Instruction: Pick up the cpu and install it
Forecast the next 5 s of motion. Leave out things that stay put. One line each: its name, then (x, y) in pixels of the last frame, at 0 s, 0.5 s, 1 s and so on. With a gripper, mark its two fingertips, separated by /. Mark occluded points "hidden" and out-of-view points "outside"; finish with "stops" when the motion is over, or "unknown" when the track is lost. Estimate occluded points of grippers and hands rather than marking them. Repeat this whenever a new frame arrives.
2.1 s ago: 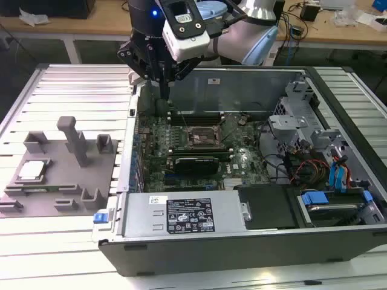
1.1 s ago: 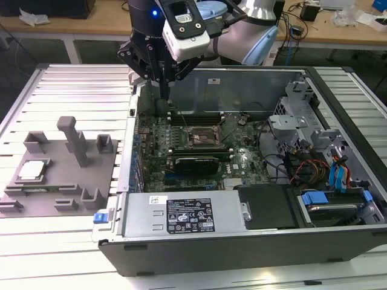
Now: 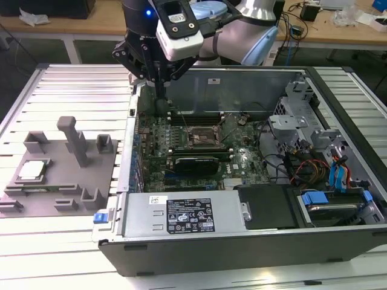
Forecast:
gripper: (162, 100)/(162, 100) (158, 100)/(158, 100) (155, 100)/(155, 100) (150, 100)/(150, 100) (144, 100)/(144, 100) (136, 100)/(136, 100) (129, 100)/(128, 100) (120, 100)/(120, 100) (114, 100)/(114, 100) (108, 100)/(107, 100) (103, 100)/(103, 100)

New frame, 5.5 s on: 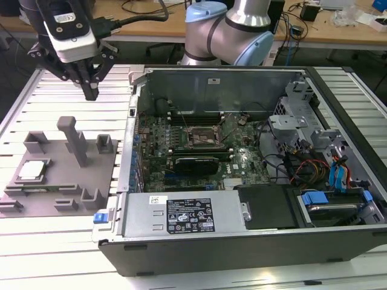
gripper: (95, 102)/(95, 102) (89, 103)/(89, 103) (83, 104)/(83, 104) (78, 105)/(77, 105) (73, 105)/(72, 105) (65, 106)/(65, 106) (57, 107)/(56, 107) (49, 111)/(48, 111) (46, 114)/(45, 114) (43, 117)/(42, 117) (40, 120)/(39, 120)

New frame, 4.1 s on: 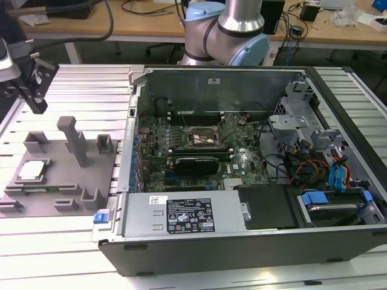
gripper: (45, 115)/(45, 115) (42, 118)/(42, 118) (39, 121)/(39, 121) (38, 123)/(37, 123) (36, 126)/(35, 126) (35, 128)/(35, 128) (34, 129)/(34, 129) (34, 129)/(34, 129) (34, 129)/(34, 129) (32, 129)/(32, 129) (30, 132)/(29, 132)

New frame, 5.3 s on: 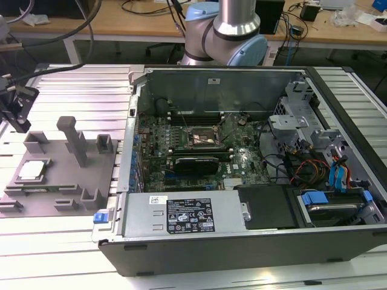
gripper: (29, 134)/(29, 134) (28, 141)/(28, 141) (28, 146)/(27, 146) (27, 150)/(27, 150) (28, 153)/(28, 153) (29, 156)/(28, 156) (28, 159)/(28, 159) (28, 162)/(28, 162) (28, 165)/(28, 165) (30, 168)/(30, 168) (31, 169)/(31, 169)

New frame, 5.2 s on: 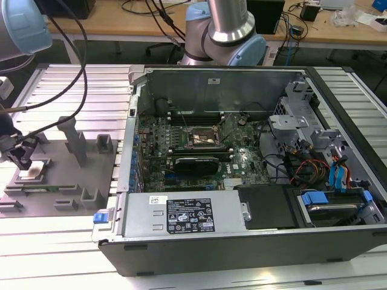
gripper: (31, 169)/(31, 169) (32, 169)/(32, 169) (33, 170)/(32, 170) (33, 170)/(33, 170) (34, 170)/(33, 170) (38, 169)/(28, 170) (43, 169)/(22, 169) (45, 169)/(22, 169) (46, 169)/(23, 170) stops

